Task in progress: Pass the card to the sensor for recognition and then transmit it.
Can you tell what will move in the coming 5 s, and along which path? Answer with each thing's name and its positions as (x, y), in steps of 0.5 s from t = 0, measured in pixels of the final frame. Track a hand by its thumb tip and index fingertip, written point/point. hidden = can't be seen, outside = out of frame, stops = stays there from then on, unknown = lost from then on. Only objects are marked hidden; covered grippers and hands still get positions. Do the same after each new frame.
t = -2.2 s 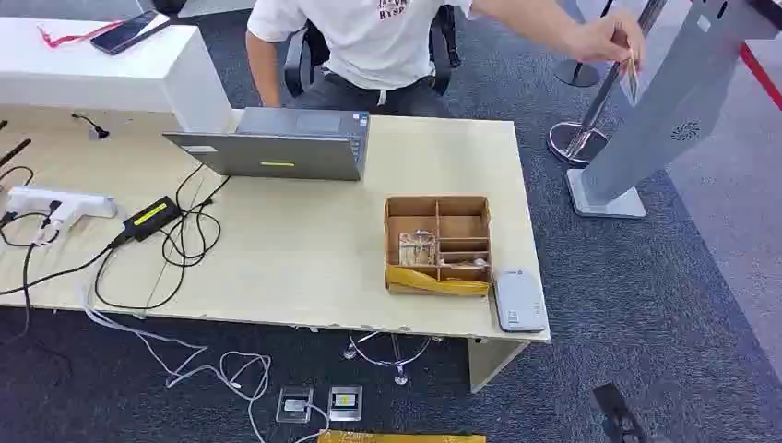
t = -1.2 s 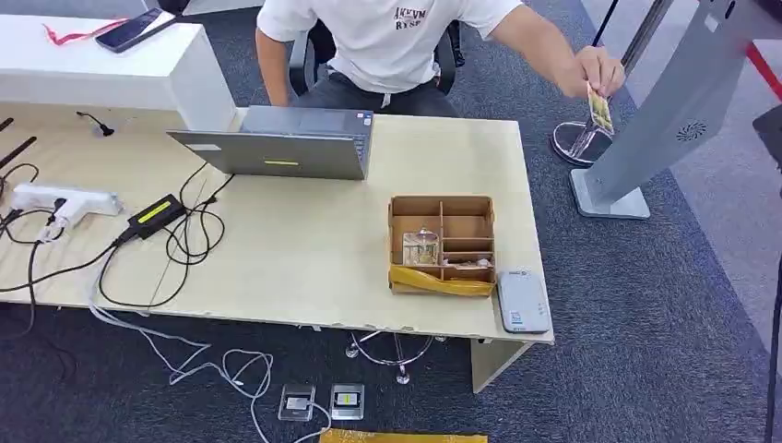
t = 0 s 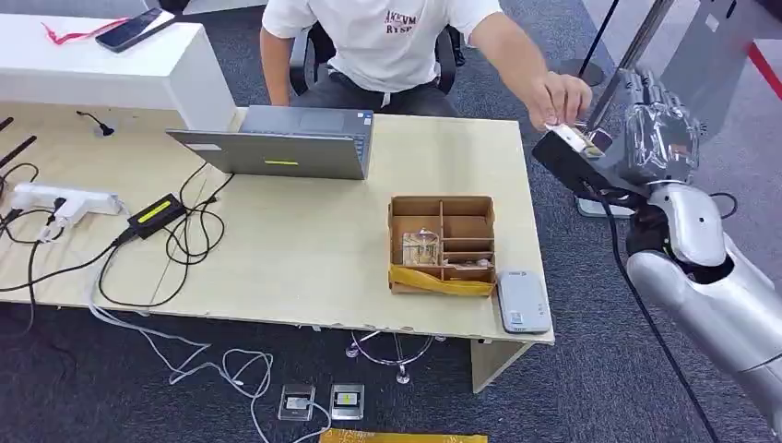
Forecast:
yellow printed card: (582, 140) (562, 133) (556, 148) (557, 179) (559, 215) (559, 257) (544, 269) (538, 275) (535, 275) (545, 241) (559, 171)
human hand: (550, 124)/(561, 120) (541, 140)/(550, 131) (494, 155)/(510, 161) (484, 174)/(499, 179) (486, 191)/(496, 191) (485, 192)/(494, 193) (485, 192)/(494, 193) (485, 192)/(494, 193) (485, 192)/(493, 193) (472, 172)/(477, 178) (494, 137)/(496, 155)
robot hand: (605, 129)/(626, 71) (572, 128)/(596, 77) (564, 131)/(584, 82) (564, 160)/(583, 116) (566, 199)/(584, 161) (566, 242)/(580, 210) (550, 252)/(563, 223) (543, 258)/(556, 233) (540, 260)/(553, 236) (552, 226)/(567, 196) (568, 154)/(586, 113)

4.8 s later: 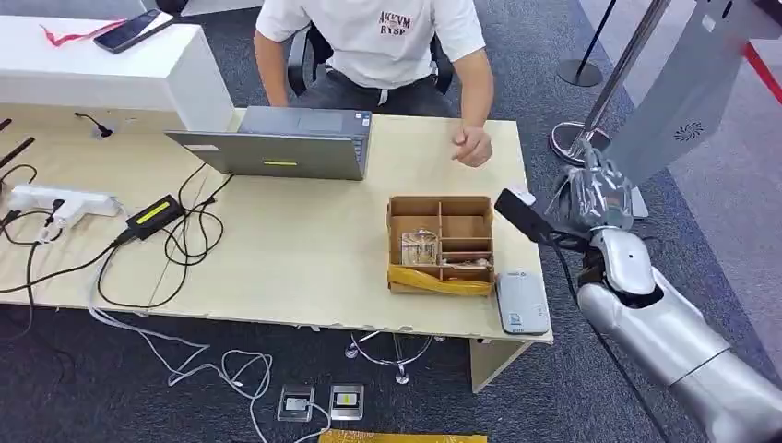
yellow printed card: (557, 196) (561, 133) (544, 126) (467, 160) (461, 171) (456, 179) stops
human hand: (455, 141)/(455, 157) (553, 132)/(558, 152) (541, 124)/(541, 141) (473, 155)/(479, 163) (486, 178)/(493, 182) (496, 196)/(504, 197) (493, 198)/(501, 199) stops
robot hand: (567, 179)/(584, 142) (569, 117)/(589, 70) (550, 110)/(571, 61) (552, 132)/(560, 77) (525, 178)/(526, 128) (502, 218)/(497, 173) (493, 236)/(489, 193) (485, 254)/(481, 213) (472, 264)/(467, 226) (466, 264)/(459, 230) (459, 255)/(463, 223)

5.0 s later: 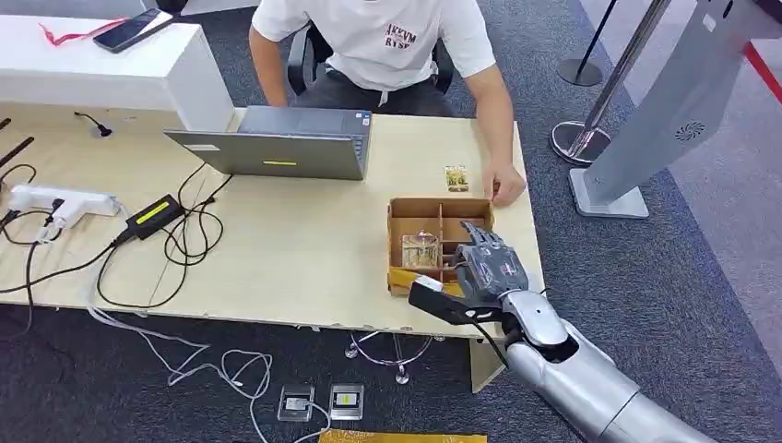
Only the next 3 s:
thin pale card: (466, 259) (468, 262) (470, 262) (476, 225) (483, 186) (487, 160) (492, 135)
human hand: (489, 198)/(496, 202) (488, 198)/(495, 202) (487, 198)/(495, 202) (487, 198)/(495, 202) (488, 182)/(496, 188) (489, 156)/(497, 165) (491, 129)/(498, 141)
robot hand: (459, 255)/(463, 223) (459, 256)/(463, 224) (460, 253)/(466, 220) (471, 208)/(480, 169) (480, 173)/(490, 125) (484, 164)/(493, 106) (488, 155)/(495, 87)

